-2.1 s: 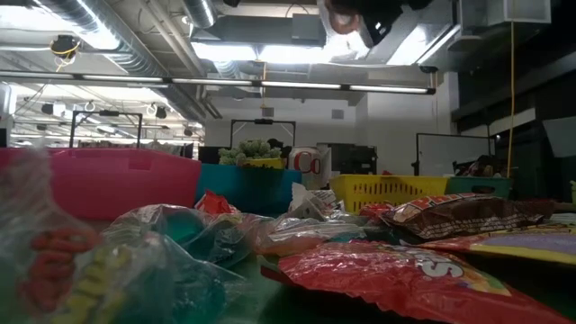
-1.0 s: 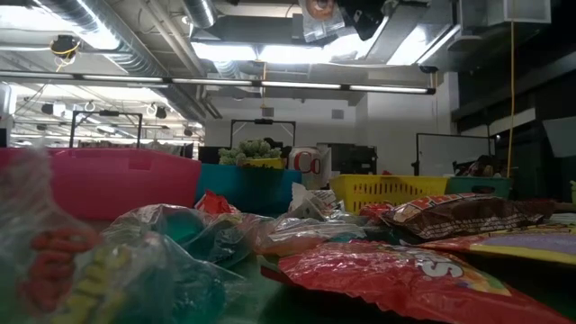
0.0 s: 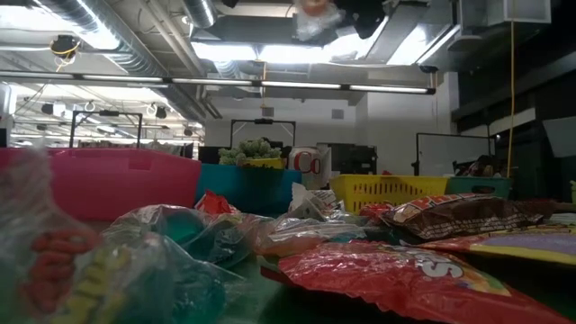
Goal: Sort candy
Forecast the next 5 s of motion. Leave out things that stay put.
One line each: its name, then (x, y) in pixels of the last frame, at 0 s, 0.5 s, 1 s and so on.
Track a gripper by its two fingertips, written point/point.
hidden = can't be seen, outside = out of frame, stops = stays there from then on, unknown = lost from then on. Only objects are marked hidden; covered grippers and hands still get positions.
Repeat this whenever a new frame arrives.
orange gummy in clear wrapper: (316, 12) (177, 68) (114, 102) (123, 121) hidden hidden hidden hidden hidden hidden hidden
small red candy packet: (217, 207) (217, 207) (217, 207) (217, 207) (219, 207) (226, 209) (234, 210) (237, 201) (191, 160) (145, 119) (131, 110)
robot's left gripper: outside (167, 47)/(167, 47) (122, 80)/(122, 80) (137, 83)/(135, 79) (229, 16)/outside (241, 113)/(203, 114) (240, 227)/(199, 245) (225, 233)/(209, 240) (205, 101)/(198, 100) (130, 101)/(129, 102) (126, 105)/(126, 109)
robot's right gripper: outside (352, 5)/(334, 40) (391, 63)/(365, 83) stops

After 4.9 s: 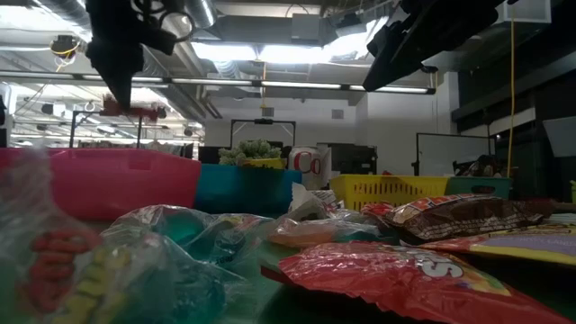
white candy packet: (311, 204) (311, 204) (311, 204) (311, 204) (309, 201) (332, 153) (401, 129) (444, 138) (441, 170) (456, 169) (456, 169)
robot's left gripper: (126, 104)/(126, 107) (152, 107)/(156, 111) (179, 102)/(184, 104) (181, 101)/(185, 102) (184, 100)/(188, 101) (186, 99)/(191, 100) (188, 99)/(193, 99) (188, 99)/(193, 99) (217, 69)/(220, 58) (237, 15)/outside (194, 69)/outside
robot's right gripper: (390, 62)/(364, 82) (380, 62)/(354, 75) (358, 64)/(328, 67) (337, 163)/(308, 159) (341, 213)/(317, 206) (339, 181)/(335, 181) (409, 116)/(406, 115) (461, 133)/(461, 131) (462, 136)/(462, 132) (459, 138)/(459, 131) (465, 140)/(464, 135)

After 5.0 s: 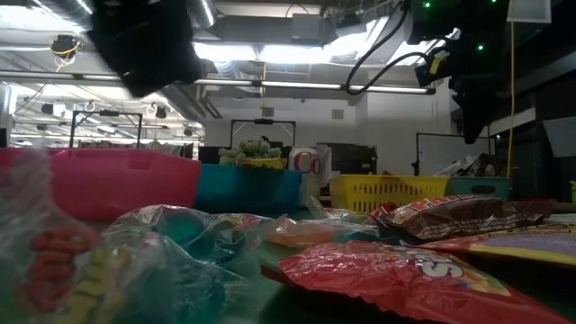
green gummy in clear wrapper: hidden hidden hidden (52, 194) (76, 101) (119, 101) hidden hidden hidden hidden hidden
clear candy bag with red and yellow lettering: (61, 257) (61, 257) (112, 257) (196, 257) (207, 257) stops
robot's left gripper: (194, 69)/outside (70, 198)/outside (92, 298)/outside (50, 315)/(38, 319) (89, 84)/(88, 83) (122, 94)/(121, 94) (130, 107)/(130, 107) (233, 32)/outside (222, 159)/(207, 126) (199, 264)/(176, 277) (196, 252)/(192, 253)
robot's right gripper: (465, 140)/(464, 135) (458, 139)/(458, 135) (456, 139)/(456, 136) (456, 139)/(456, 136) (450, 138)/(451, 136) (451, 138)/(452, 138) (447, 137)/(448, 137) stops

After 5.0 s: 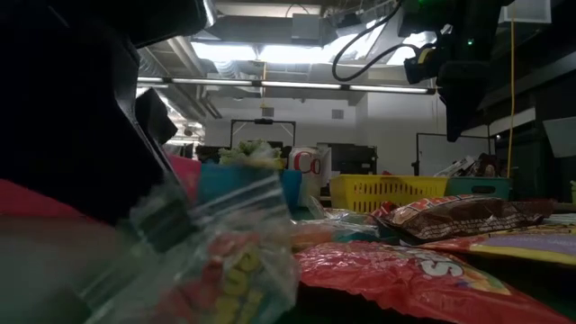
teal gummy in clear wrapper: hidden (182, 97) (125, 100) (112, 113) hidden hidden hidden hidden hidden hidden hidden
red candy packet: (391, 214) (391, 214) (391, 214) (391, 214) (391, 214) (391, 214) (391, 214) (393, 214) (376, 199) (331, 164) (266, 77)
robot's left gripper: (196, 252)/(192, 253) (184, 92)/(183, 91) (129, 96)/(129, 96) (128, 108)/(127, 110) (181, 94)/(184, 91) (192, 89)/(196, 85) (197, 85)/(202, 80) (199, 84)/(204, 79) (199, 84)/(204, 79) (205, 72)/(210, 63) (236, 37)/(239, 17)
robot's right gripper: (446, 137)/(448, 137) (446, 137)/(447, 137) (444, 133)/(445, 138) (440, 114)/(433, 126) (426, 49)/(398, 70) (407, 123)/(370, 130) (405, 206)/(363, 200) (402, 220)/(374, 215) (394, 218)/(380, 216) (353, 169)/(348, 169) (266, 73)/(269, 78)

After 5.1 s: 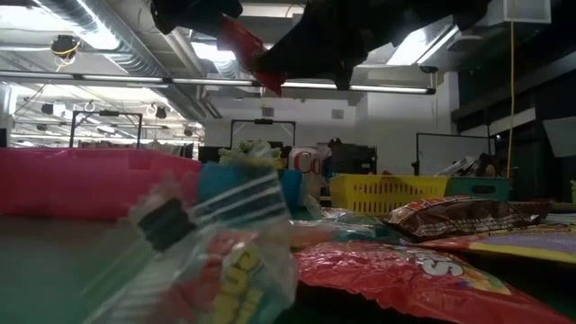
red candy packet: (252, 57) (257, 59) (253, 54) (253, 53) (232, 77) (185, 119) (149, 131) (128, 122) (106, 150) hidden hidden
robot's left gripper: (236, 38)/(239, 17) (237, 49)/(241, 34) (233, 53)/(234, 47) (231, 50)/(231, 48) (229, 56)/(229, 54) (162, 126)/(162, 126) (155, 100)/(156, 100) (125, 103)/(125, 103) (96, 140)/(98, 145) (119, 123)/(125, 125) (194, 92)/(199, 86)
robot's right gripper: (260, 60)/(263, 66) (258, 55)/(261, 61) (255, 48)/(258, 55) (254, 45)/(257, 52) (251, 37)/(258, 56) (294, 47)/(296, 65) (314, 79)/(313, 91) (318, 82)/(315, 94) (320, 85)/(318, 97) (370, 137)/(366, 142) (390, 153)/(390, 157)

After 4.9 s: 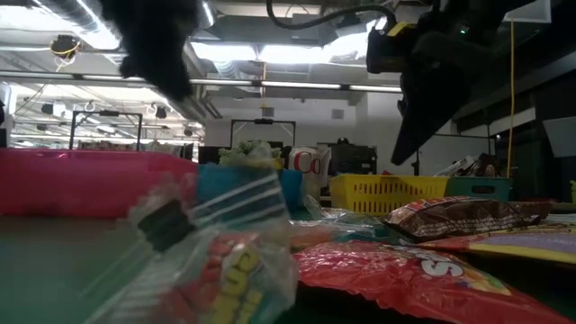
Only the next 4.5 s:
flat silvery candy packet: hidden hidden hidden hidden hidden (394, 208) (368, 141) (359, 127) hidden hidden
robot's left gripper: (181, 102)/(188, 97) (198, 79)/(202, 69) stops
robot's right gripper: (392, 154)/(391, 158) (377, 175)/(378, 177) (386, 217)/(385, 213) (390, 230)/(389, 226) (392, 231)/(391, 228) (372, 203)/(371, 202) (345, 129)/(342, 130) (341, 125)/(339, 123) (351, 139)/(352, 137) (353, 140)/(356, 138)

